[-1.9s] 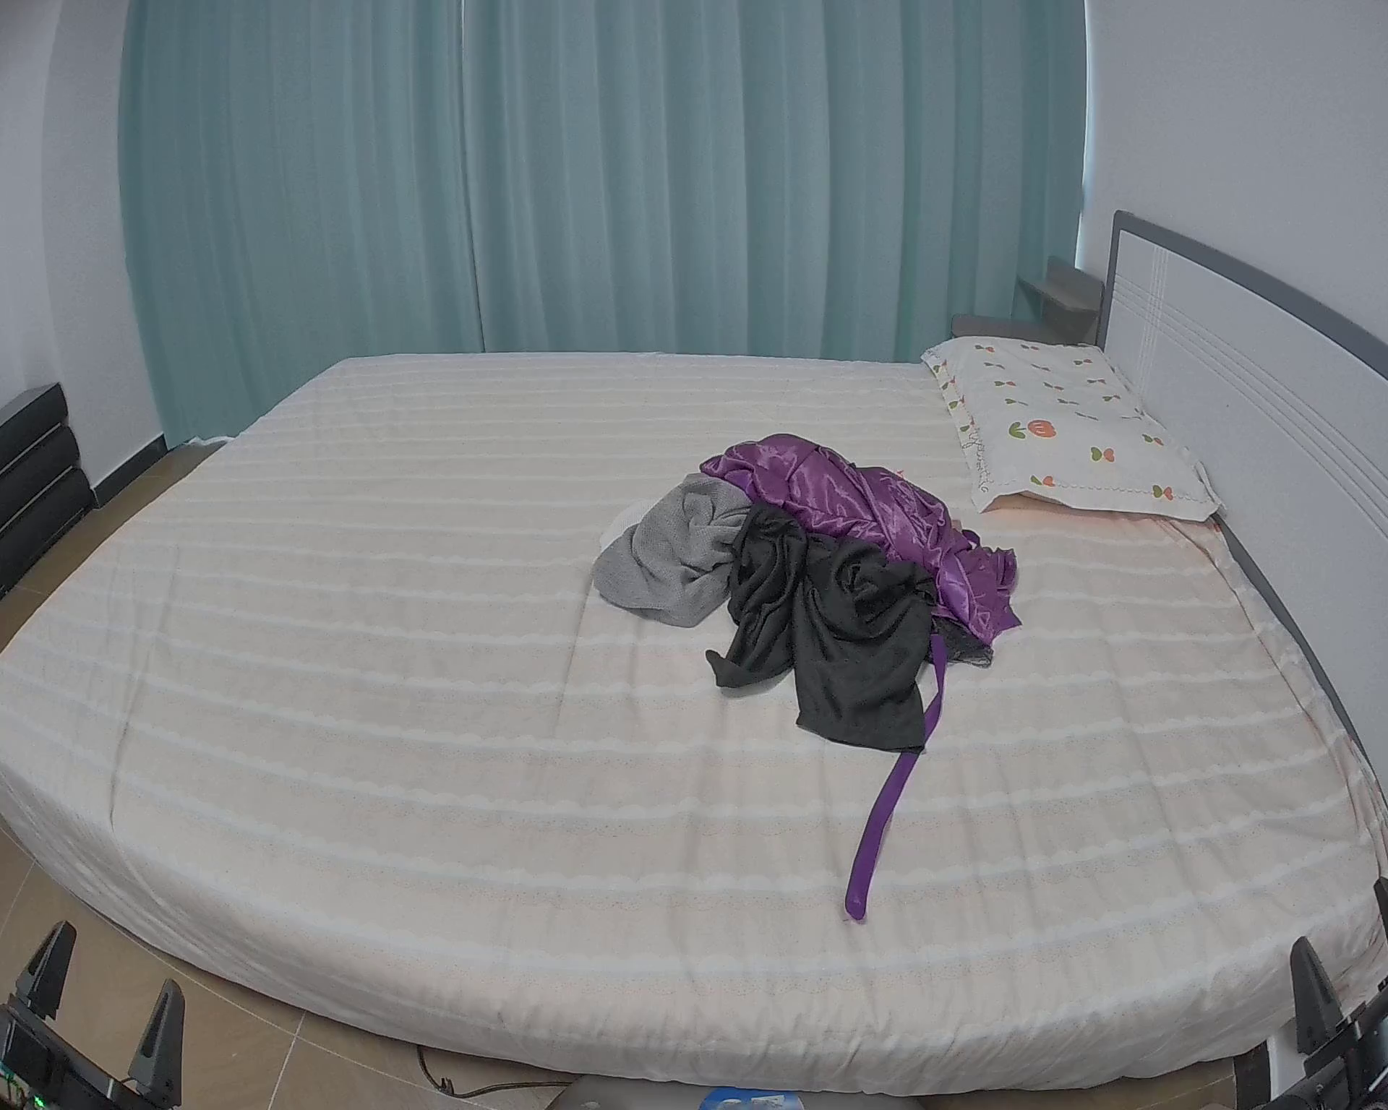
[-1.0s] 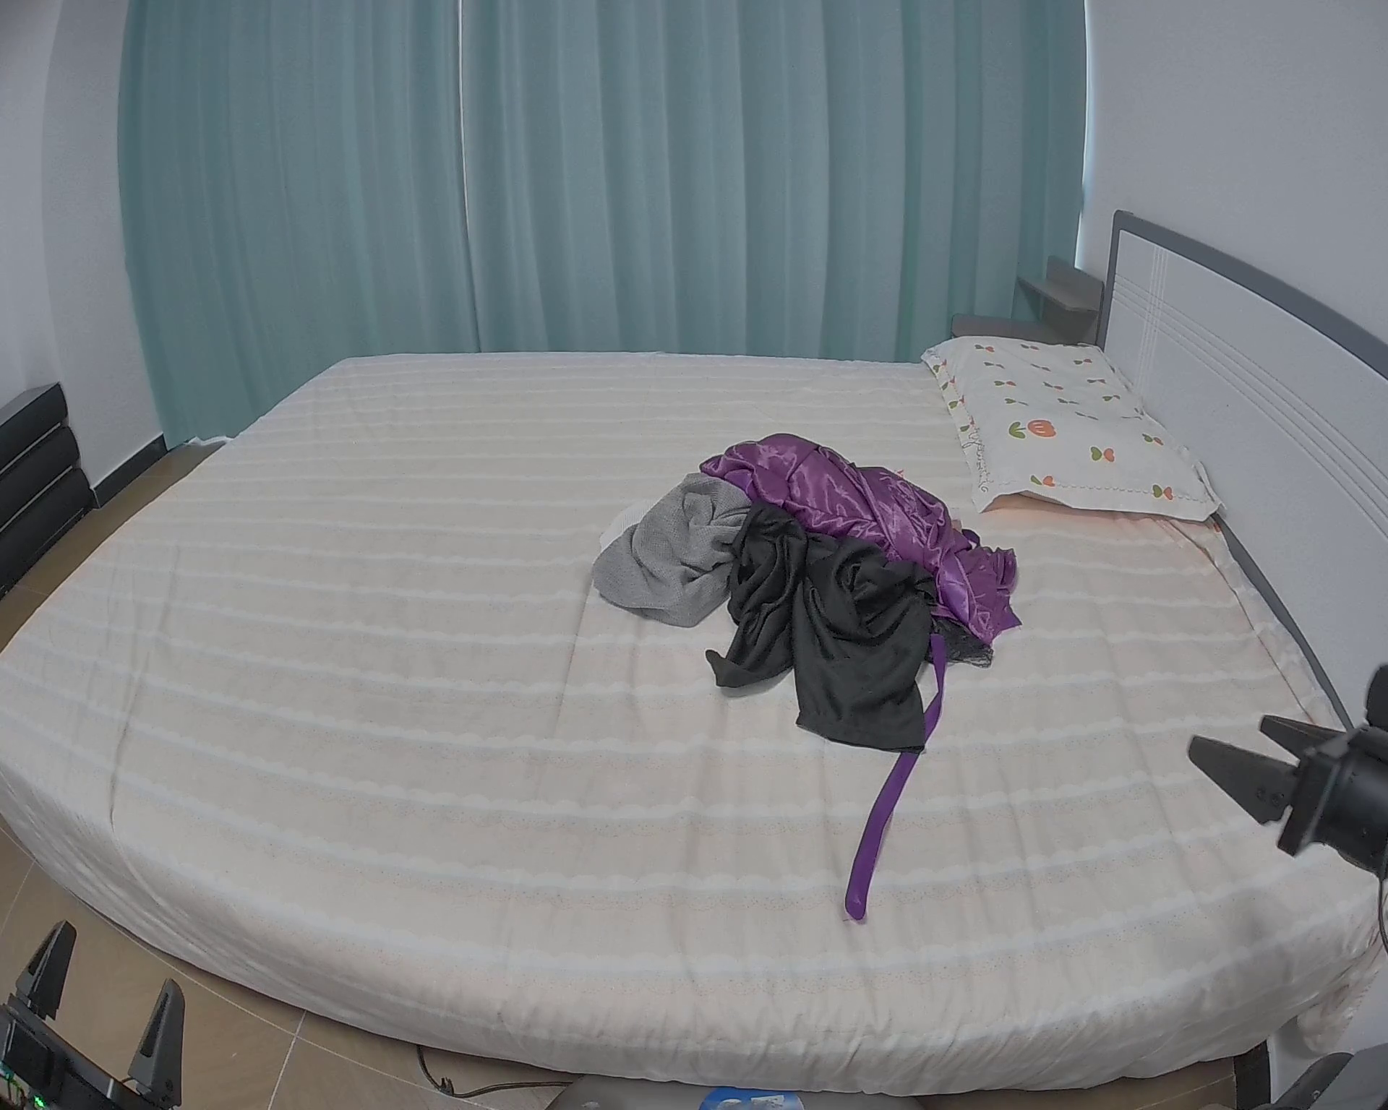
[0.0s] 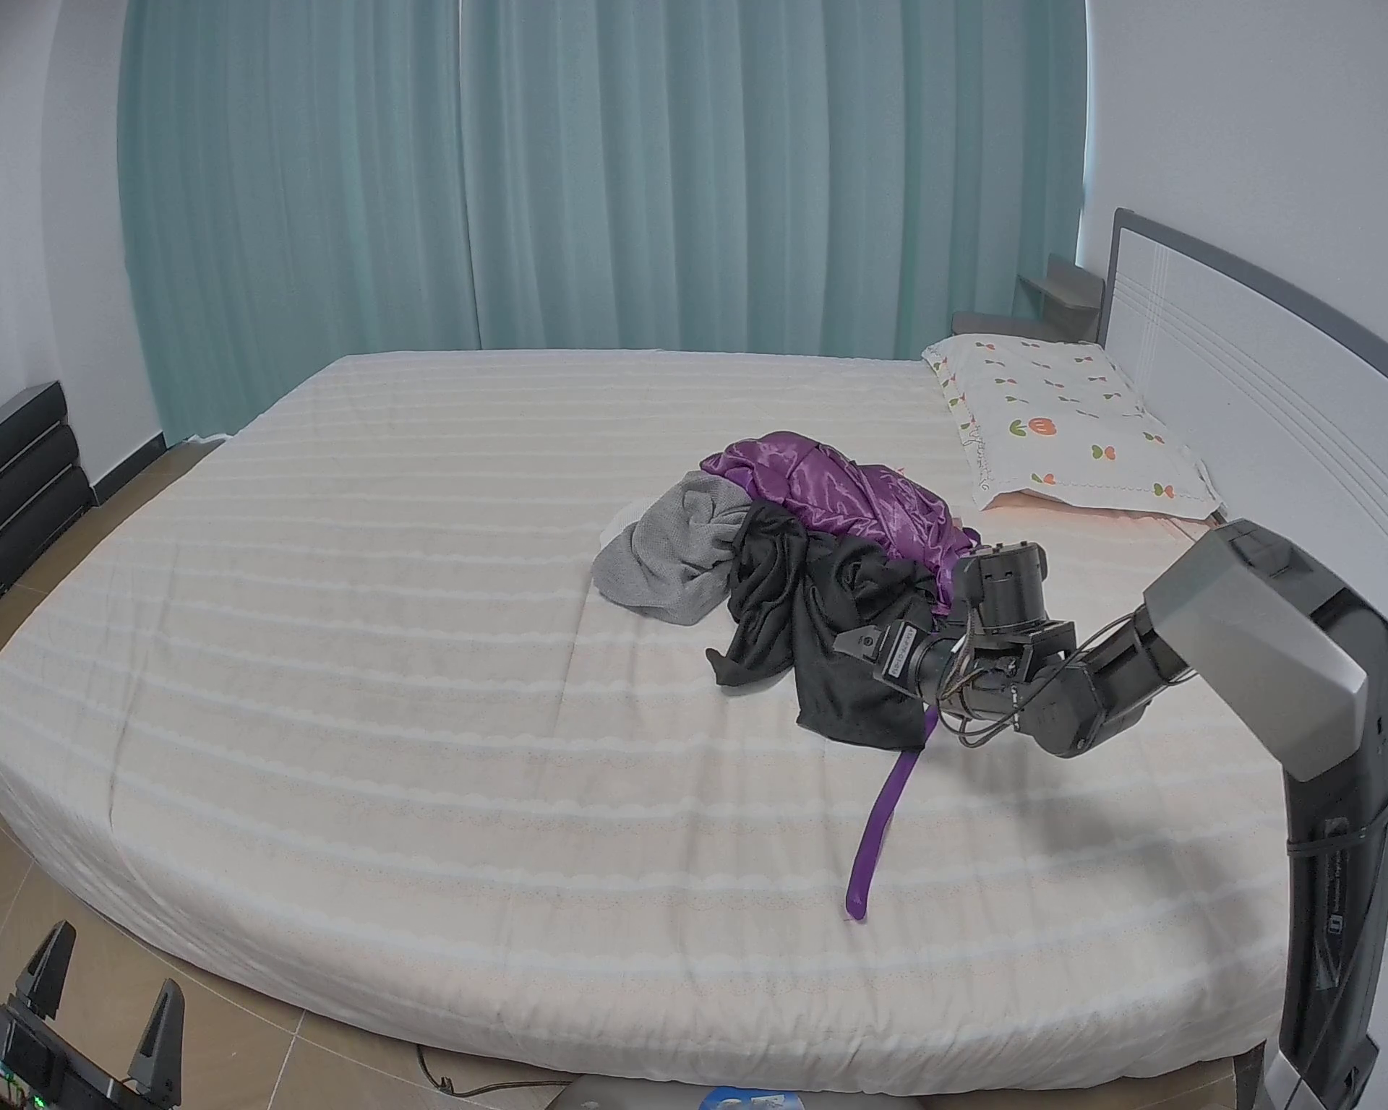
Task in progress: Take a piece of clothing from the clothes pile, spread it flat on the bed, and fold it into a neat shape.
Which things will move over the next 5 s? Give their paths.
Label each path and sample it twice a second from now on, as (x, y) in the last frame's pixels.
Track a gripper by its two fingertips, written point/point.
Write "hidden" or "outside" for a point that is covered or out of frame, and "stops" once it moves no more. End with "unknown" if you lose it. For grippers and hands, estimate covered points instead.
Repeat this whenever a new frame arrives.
black T-shirt: (831, 618) (831, 618) (831, 618) (833, 620) (850, 631) (864, 649) (879, 660) (894, 662) (898, 665) (894, 669) (890, 673)
robot's left gripper: (70, 925)/(170, 982) (70, 925)/(170, 982) (70, 925)/(170, 982) (70, 925)/(170, 982) (70, 925)/(170, 982) (71, 925)/(171, 983) (24, 869)/(111, 924) (111, 818)/(202, 871) (256, 818)/(355, 870) (404, 804)/(506, 844) (538, 784)/(641, 811)
robot's right gripper: (845, 644)/(921, 683) (854, 650)/(924, 687) (854, 682)/(896, 699) (879, 689)/(884, 691) (900, 685)/(904, 689) (915, 637)/(919, 641) (935, 594)/(939, 597) (965, 549)/(968, 553) (969, 561)/(972, 565) (967, 558)/(970, 562) (947, 571)/(951, 574)

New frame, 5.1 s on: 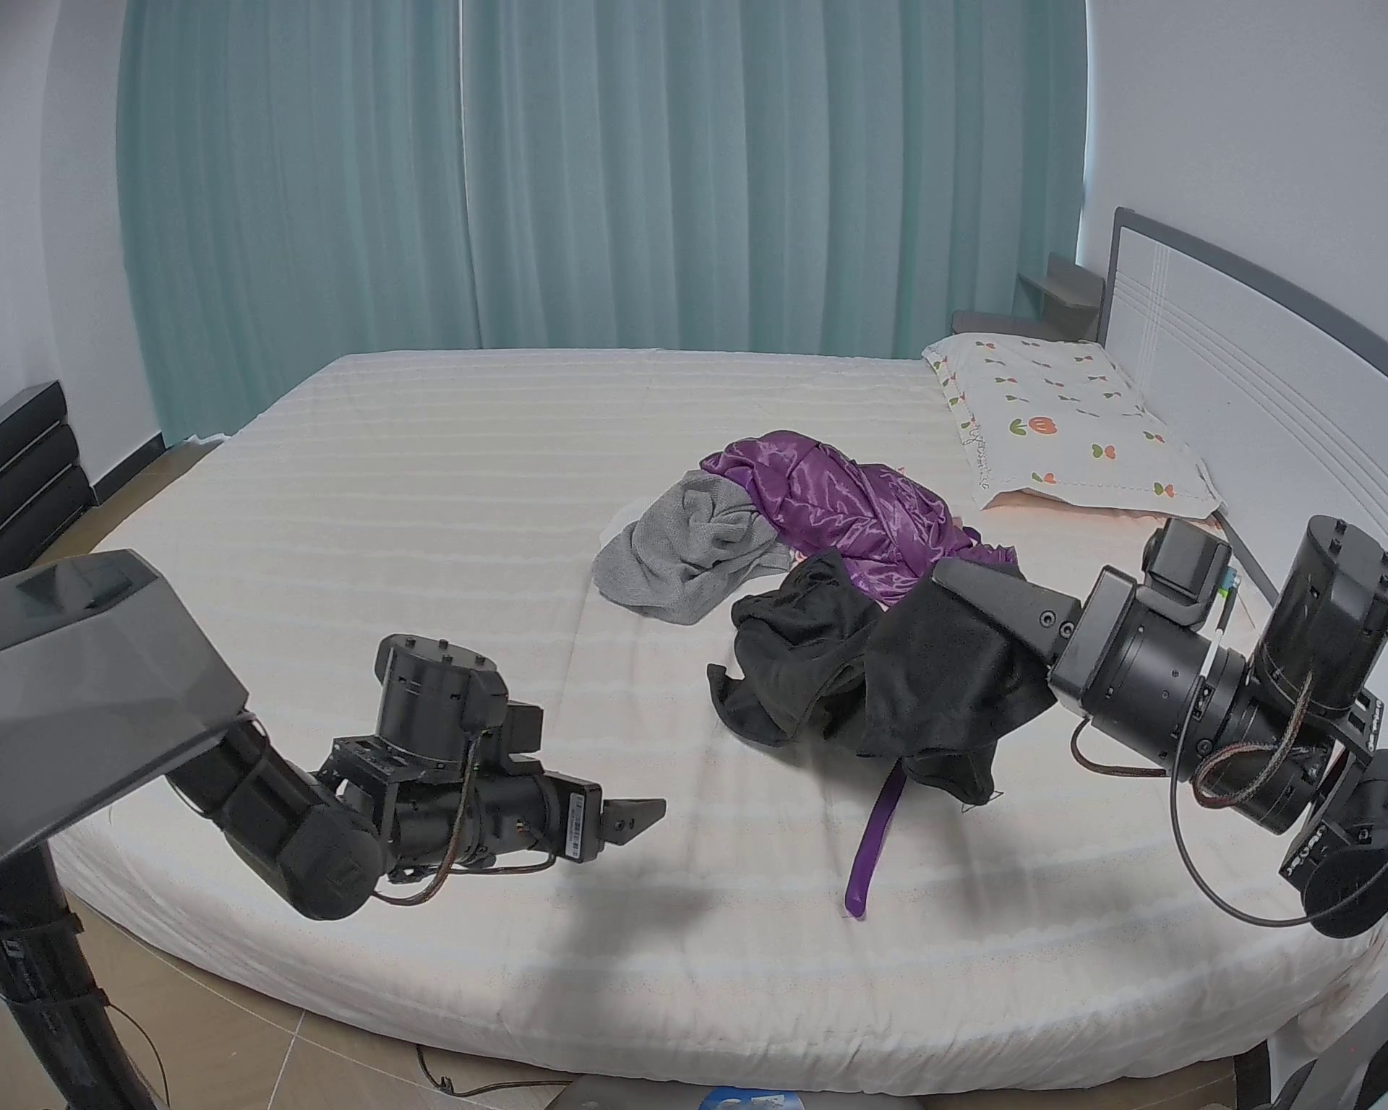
black T-shirt: (889, 674) (886, 681) (889, 692) (901, 687) (913, 689) (889, 700) (885, 596) (792, 728) (771, 750) (760, 749) (755, 733)
robot's left gripper: (553, 778)/(656, 804) (612, 759)/(713, 784) (674, 764)/(776, 784) (687, 739)/(785, 755) (711, 732)/(724, 733) (651, 709)/(658, 709) (536, 557)/(543, 554) (495, 669)/(501, 666) (502, 758)/(508, 755) (501, 770)/(507, 767) (500, 750)/(505, 746)
robot's right gripper: (944, 571)/(948, 575) (933, 579)/(936, 583) (923, 581)/(926, 584) (933, 556)/(935, 560) (975, 526)/(977, 530) (993, 523)/(996, 527) (1018, 371)/(1022, 376) (980, 594)/(984, 598) (968, 680)/(972, 684) (976, 689)/(981, 693) (981, 664)/(985, 668)

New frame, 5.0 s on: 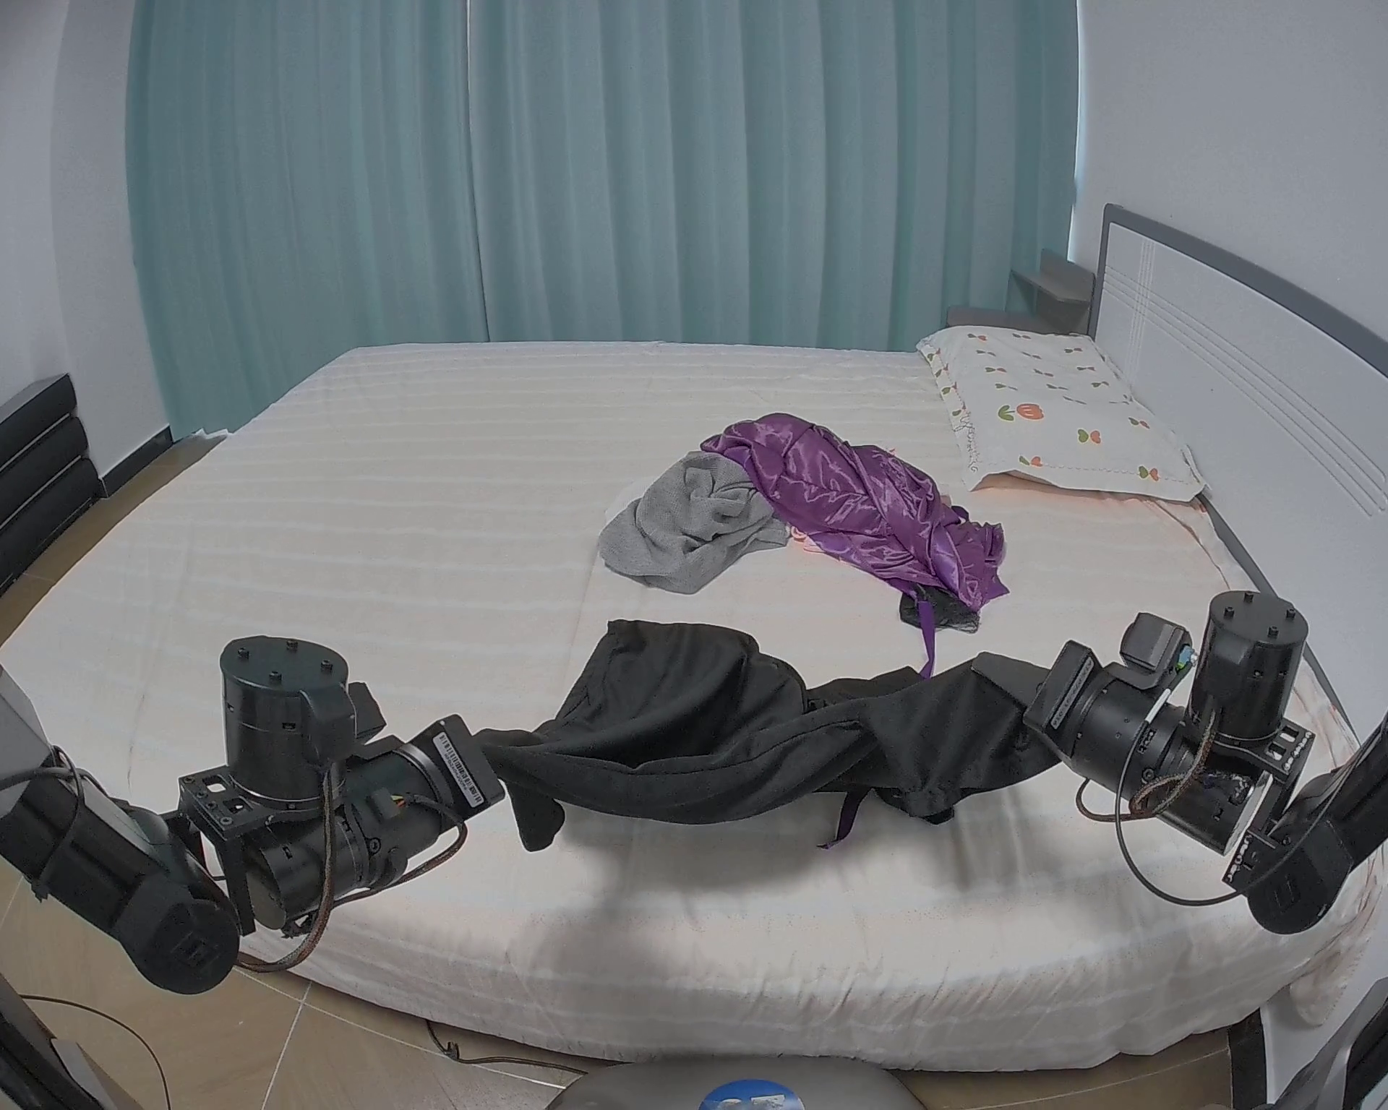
black T-shirt: (755, 733) (776, 739) (809, 743) (831, 748) (843, 750) (842, 757) (837, 775) (835, 760) (826, 706) (781, 629) (783, 676)
robot's left gripper: (500, 750)/(505, 746) (495, 738)/(500, 734) (492, 732)/(498, 729) (492, 731)/(498, 728) (491, 731)/(496, 728) (483, 737)/(488, 733) (470, 754)/(476, 750) (453, 748)/(458, 745) (379, 687)/(384, 683) (418, 482)/(424, 477) (499, 488)/(504, 484)
robot's right gripper: (981, 664)/(985, 668) (982, 658)/(986, 663) (983, 630)/(987, 635) (982, 630)/(986, 634) (986, 618)/(989, 623) (983, 621)/(986, 626) (1003, 661)/(1006, 666) (1056, 648)/(1058, 653) (1171, 535)/(1171, 541) (1092, 391)/(1095, 398) (1018, 408)/(1022, 413)

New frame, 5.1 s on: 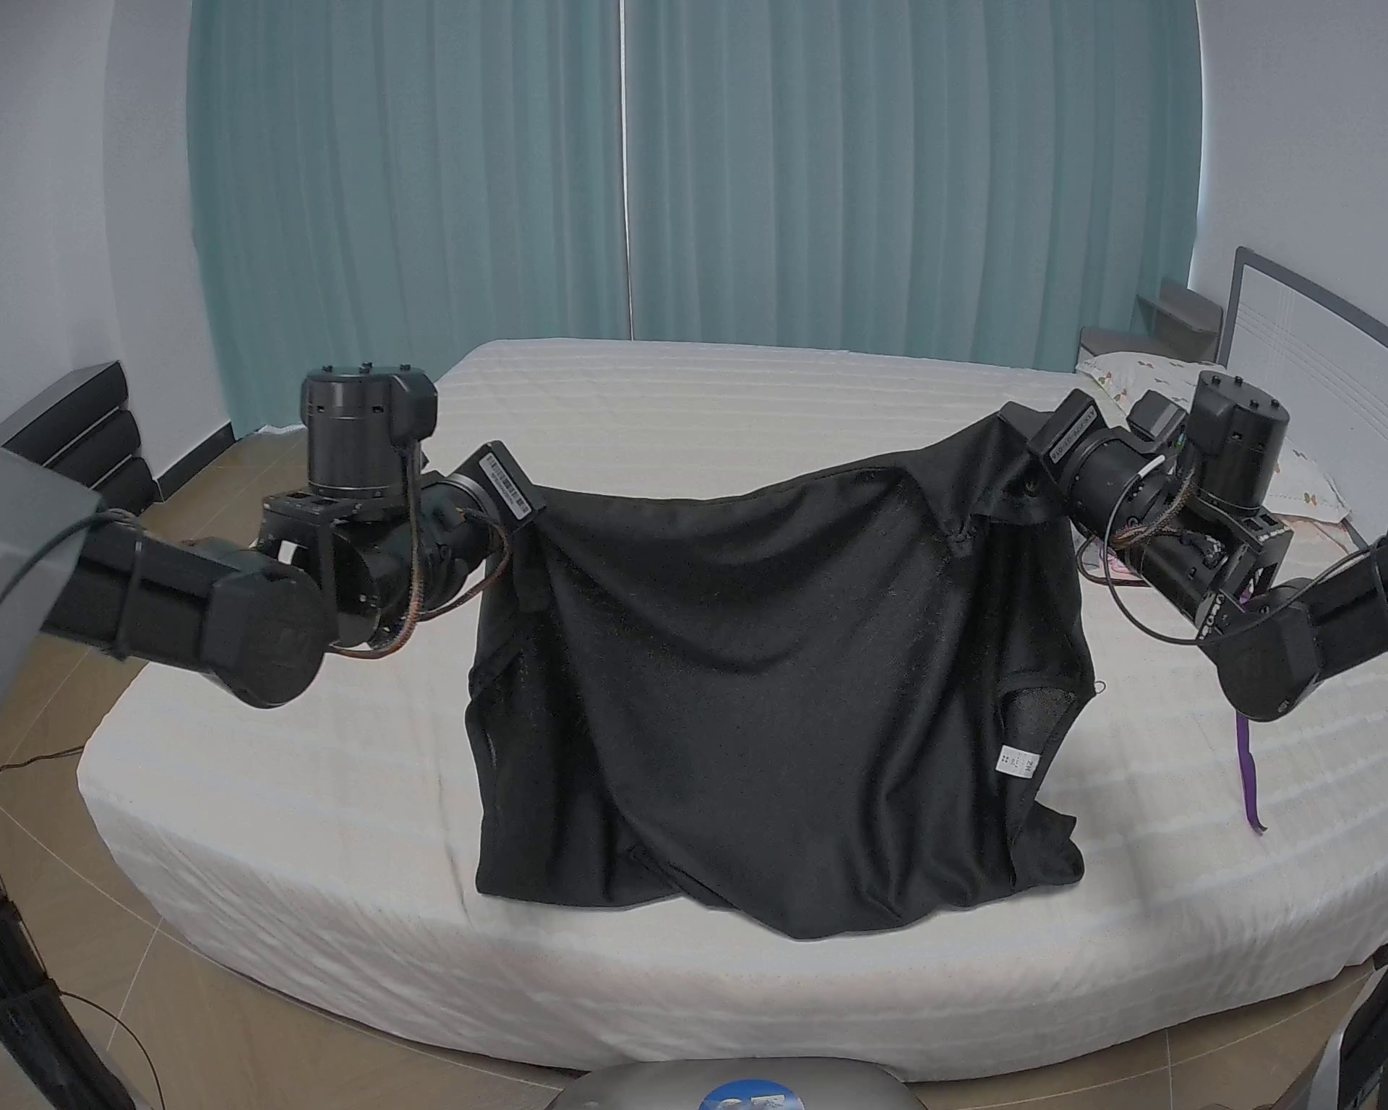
black T-shirt: (783, 685) (781, 741) (781, 774) (778, 787) (777, 789) (779, 796) (779, 796) (779, 796) (771, 788) (759, 775) (747, 762)
robot's left gripper: (509, 499)/(514, 494) (540, 576)/(545, 573) (554, 629)/(569, 618) (525, 670)/(592, 609) (513, 703)/(581, 644) (481, 702)/(545, 636) (470, 771)/(526, 689) (468, 840)/(528, 758) (460, 889)/(524, 811) (464, 894)/(527, 816) (452, 894)/(518, 819)
robot's right gripper: (1009, 416)/(1013, 421) (971, 496)/(975, 500) (938, 554)/(951, 566) (925, 552)/(979, 609) (936, 597)/(990, 653) (960, 581)/(1007, 646) (931, 632)/(982, 696) (966, 712)/(1020, 776) (996, 762)/(1049, 825) stops

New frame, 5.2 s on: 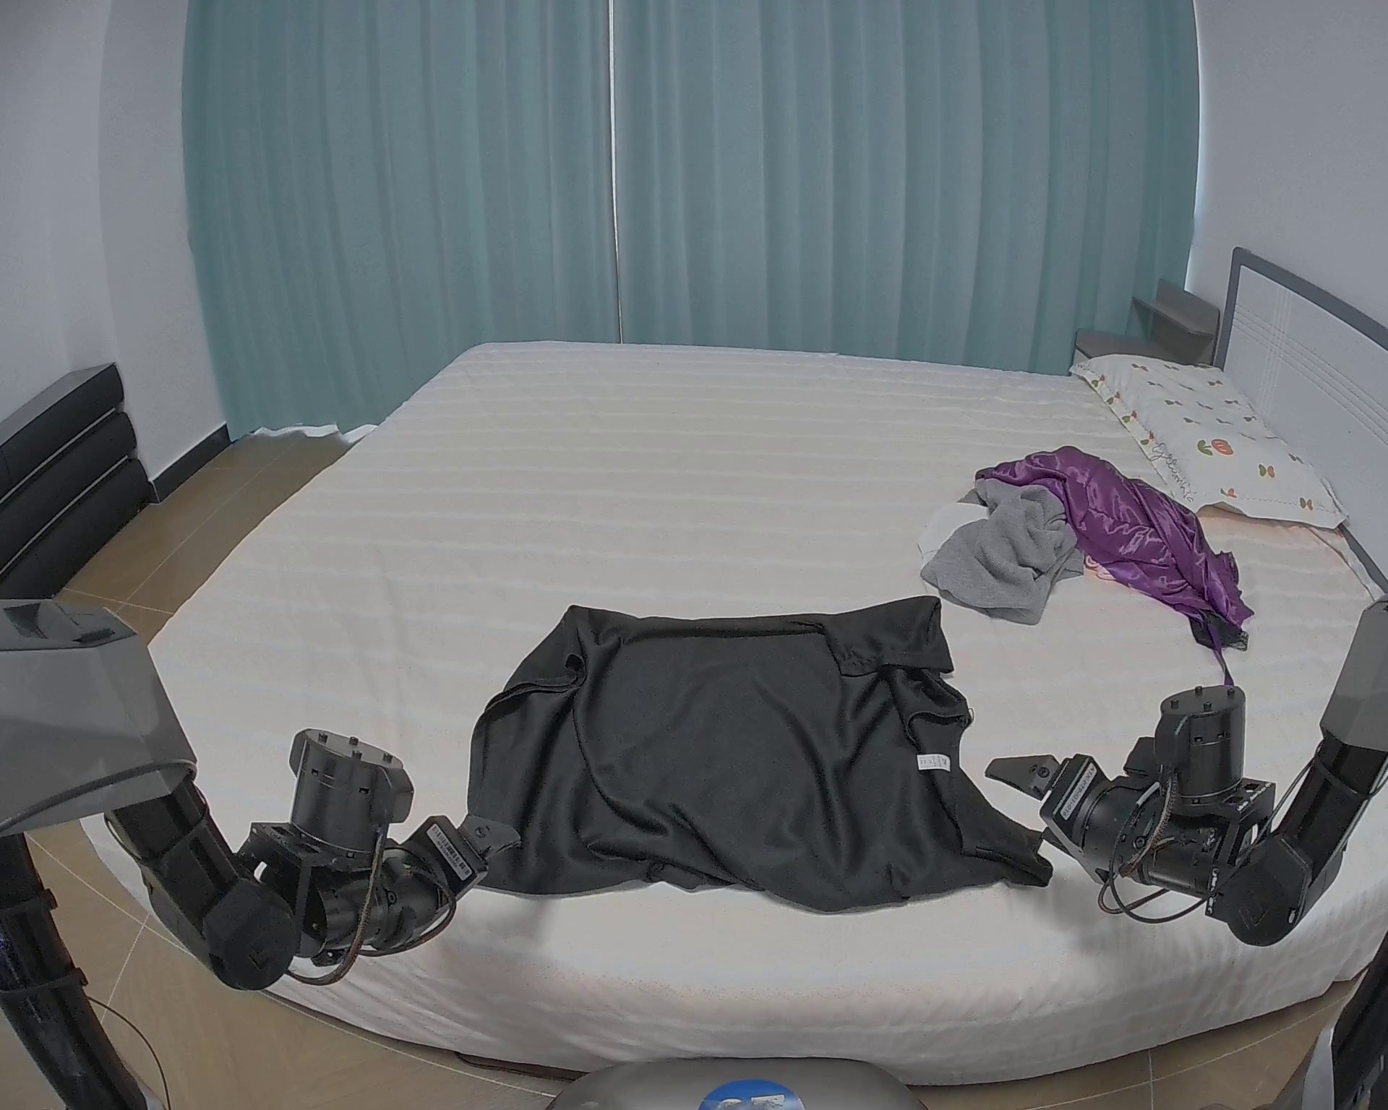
robot's left gripper: (438, 901)/(511, 834) (436, 907)/(508, 843) (463, 871)/(467, 868) (420, 831)/(425, 828) (398, 811)/(402, 807) (386, 809)/(390, 805) (387, 814)/(391, 811) (390, 819)/(394, 816) stops
robot's right gripper: (993, 770)/(1048, 832) (993, 773)/(1047, 834) (992, 775)/(1047, 837) (996, 782)/(1051, 842) (984, 837)/(1050, 881) (952, 773)/(1018, 821) (868, 764)/(937, 816) (932, 762)/(996, 813) (1021, 711)/(1078, 765) (946, 714)/(1011, 762) (946, 713)/(1008, 761)

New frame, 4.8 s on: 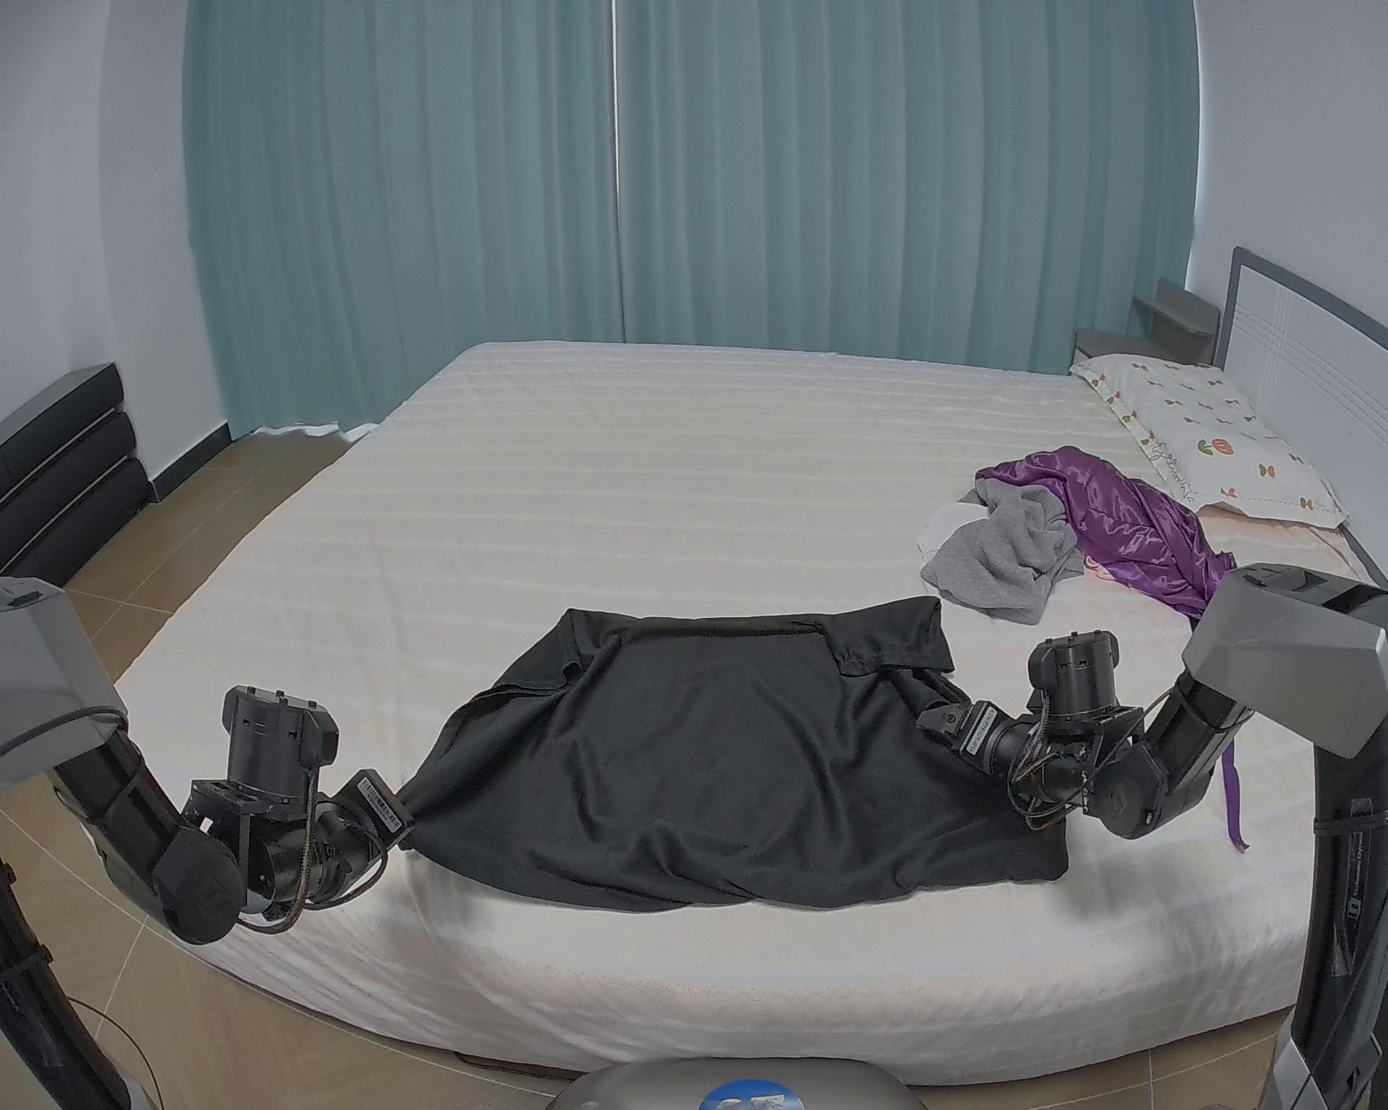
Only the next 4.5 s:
robot's left gripper: (394, 825)/(398, 822) (394, 824)/(398, 820) (396, 824)/(400, 821) (397, 826)/(401, 822) (398, 824)/(403, 820) (402, 803)/(406, 799) (411, 766)/(415, 762) (410, 751)/(413, 747) (416, 774)/(420, 770) (419, 780)/(422, 776)
robot's right gripper: (928, 721)/(993, 768) (977, 717)/(1038, 768) (1027, 826)/(1086, 877) (1017, 848)/(1067, 888) (1035, 845)/(1038, 848) (1024, 777)/(1027, 780) (1011, 730)/(1014, 734) (1004, 696)/(1007, 699) (973, 678)/(1015, 732) (984, 736)/(1036, 796)

